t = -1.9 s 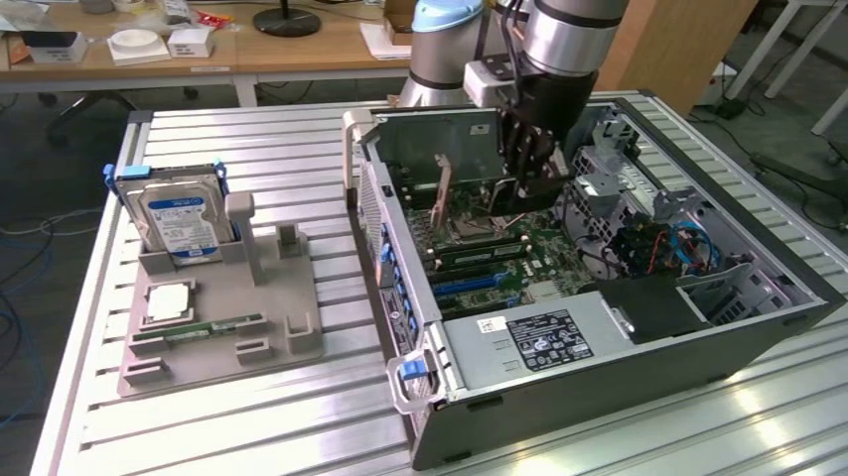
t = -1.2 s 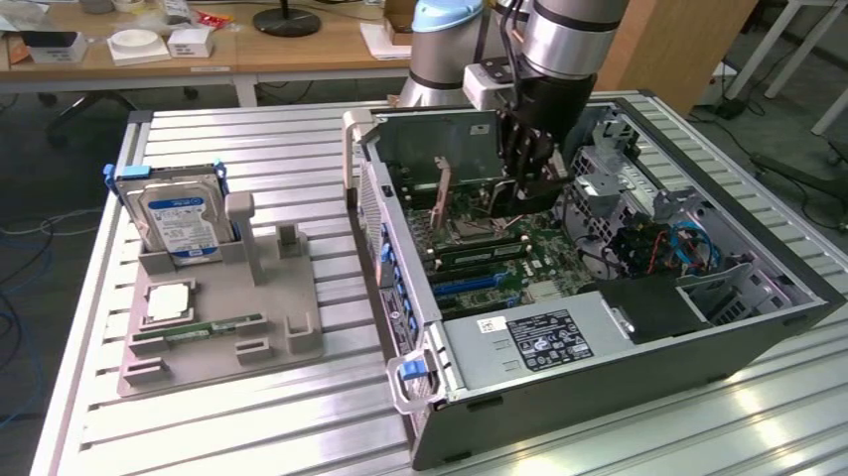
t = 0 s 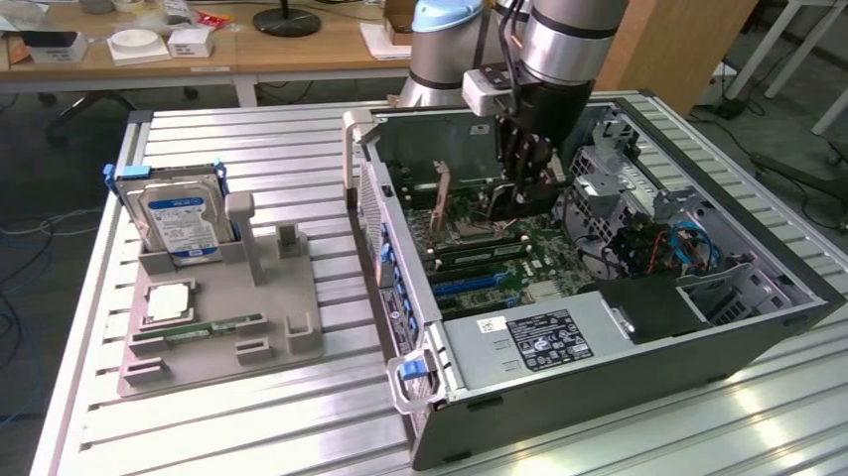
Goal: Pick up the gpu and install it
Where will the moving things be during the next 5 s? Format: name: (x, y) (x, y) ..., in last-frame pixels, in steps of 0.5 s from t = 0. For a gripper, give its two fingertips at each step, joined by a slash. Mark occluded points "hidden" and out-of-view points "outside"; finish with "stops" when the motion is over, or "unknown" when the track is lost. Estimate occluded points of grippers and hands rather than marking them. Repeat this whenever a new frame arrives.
graphics card with metal bracket: (493, 202) (493, 204) (493, 206) (492, 207) (492, 209) (492, 213) (492, 216) (492, 218) (491, 220) stops
gripper: (507, 202)/(514, 212) (507, 203)/(513, 213) (506, 205)/(513, 215) (506, 206)/(512, 216) (506, 208)/(512, 218) (505, 212)/(512, 222) (507, 217)/(513, 227) (507, 220)/(513, 229) stops

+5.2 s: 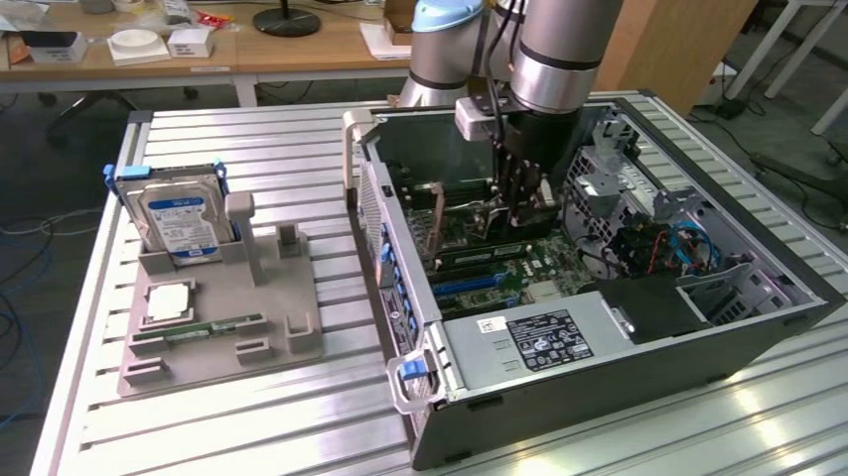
graphics card with metal bracket: (490, 226) (489, 229) (489, 231) (488, 233) (487, 235) (484, 238) (483, 239) (482, 241) stops
gripper: (505, 226)/(510, 235) (506, 231)/(512, 240) (504, 233)/(509, 242) (502, 234)/(507, 244) (501, 235)/(506, 245) (498, 237)/(503, 247) (498, 241)/(503, 251) (495, 242)/(501, 252) stops

